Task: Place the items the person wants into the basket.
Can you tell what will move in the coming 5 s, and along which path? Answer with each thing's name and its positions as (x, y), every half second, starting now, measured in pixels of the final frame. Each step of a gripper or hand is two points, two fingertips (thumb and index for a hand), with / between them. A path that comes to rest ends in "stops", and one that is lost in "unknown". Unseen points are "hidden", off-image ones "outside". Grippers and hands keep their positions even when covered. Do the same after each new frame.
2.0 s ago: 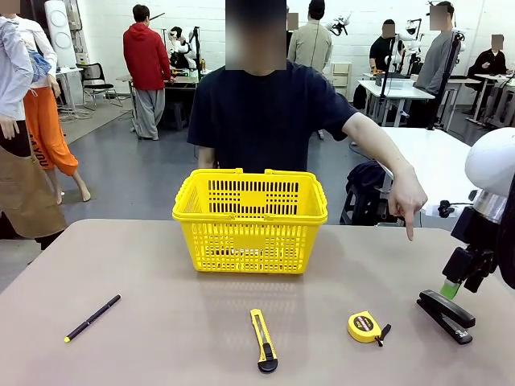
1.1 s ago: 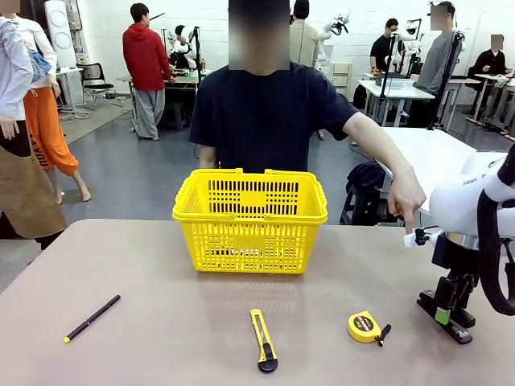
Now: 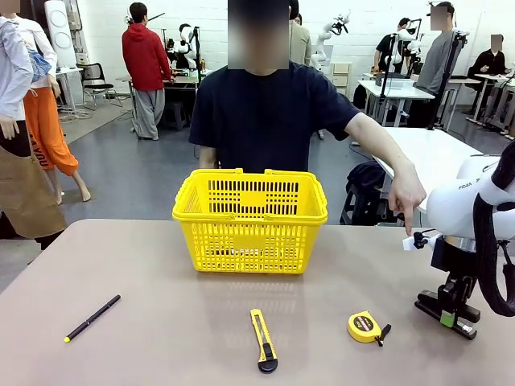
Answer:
black stapler: (447, 314) (447, 310) (444, 222) (443, 150) (443, 150) (408, 147) (326, 143) (299, 165) (282, 185) (277, 199) (275, 219)
person's pointing hand: (393, 209)/(410, 235) (381, 178)/(386, 179) outside outside outside outside outside outside outside outside outside
robot's right gripper: (453, 319)/(446, 324) (453, 312)/(446, 318) (474, 208)/(461, 210) (450, 156)/(435, 156) (452, 155)/(436, 155) (435, 153)/(421, 154) (322, 149)/(319, 154) (301, 172)/(300, 176) (284, 193)/(283, 197) (280, 204)/(279, 209) (280, 214)/(280, 219)

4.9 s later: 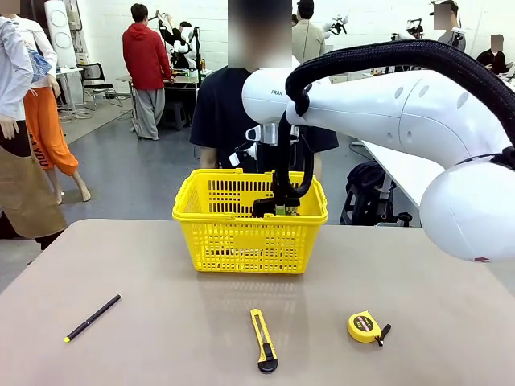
black stapler: (276, 210) (270, 256) stops
robot's right gripper: (280, 213)/(280, 218) (281, 209)/(280, 219) (281, 204)/(280, 216) (308, 151)/(300, 163) (422, 167)/(395, 178) (470, 207)/(435, 216) (470, 204)/(434, 212) (471, 203)/(435, 211) (471, 203)/(435, 212) (496, 195)/(470, 201) outside

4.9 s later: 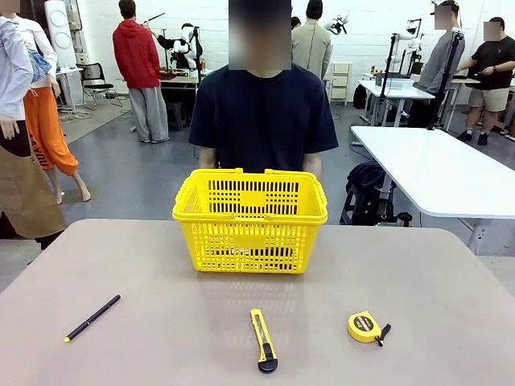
person's pointing hand: outside outside outside outside (354, 222)/(361, 252) (352, 225)/(358, 255) (347, 229)/(358, 259) (348, 227)/(359, 257) (346, 218)/(356, 244) (349, 215)/(361, 242) (351, 214)/(363, 241)
robot's right gripper: outside outside outside outside outside outside outside (486, 217)/(456, 204) (455, 256)/(413, 245) (451, 258)/(410, 248) (449, 263)/(408, 254)

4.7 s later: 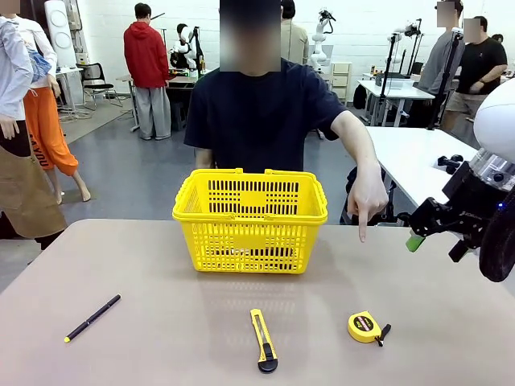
yellow tape measure: (365, 327) (365, 327) (365, 327) (365, 327) (365, 327) (365, 327) (366, 327) (367, 327) (376, 297) (387, 246) (390, 225)
person's pointing hand: (351, 214)/(363, 241) (351, 215)/(363, 242) (351, 216)/(364, 242) (351, 216)/(363, 242) (361, 206)/(374, 226) (354, 209)/(365, 220) outside outside outside outside outside
robot's right gripper: (451, 259)/(411, 249) (433, 275)/(390, 273) (398, 300)/(356, 305) (390, 310)/(350, 316) (380, 318)/(342, 326) (380, 320)/(342, 328) (384, 324)/(346, 332) (368, 331)/(361, 333) (378, 312)/(353, 317) (408, 217)/(375, 216) (405, 199)/(369, 198)

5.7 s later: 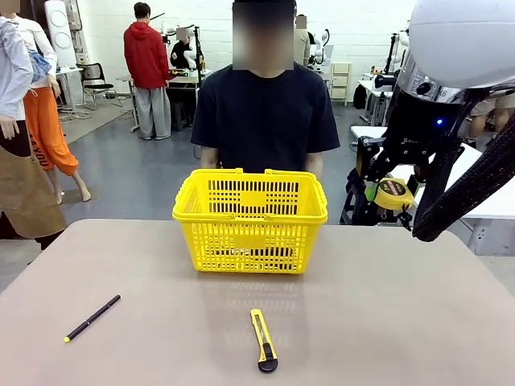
yellow tape measure: (394, 195) (335, 160) (298, 175) (283, 195) (273, 214) (259, 232) (239, 251) (235, 255) stops
robot's right gripper: (406, 197)/(371, 196) (343, 162)/(320, 167) (301, 176)/(283, 181) (286, 194)/(269, 202) (278, 214)/(262, 222) (277, 226)/(260, 235) (280, 223)/(257, 235) (280, 220)/(257, 232) (288, 155)/(260, 166) (385, 162)/(341, 177) (427, 231)/(380, 239)

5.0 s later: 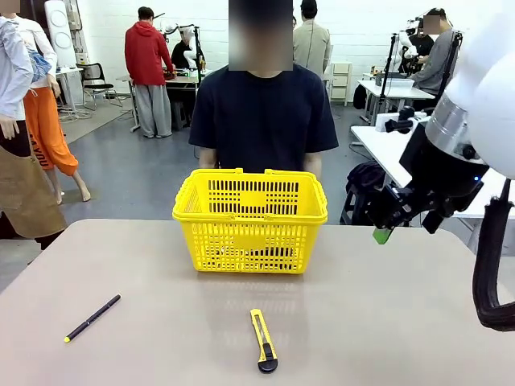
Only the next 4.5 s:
robot's right gripper: (427, 231)/(380, 239) (425, 234)/(378, 240) (424, 234)/(377, 241) (425, 234)/(377, 240) (426, 233)/(379, 240) outside outside outside outside outside

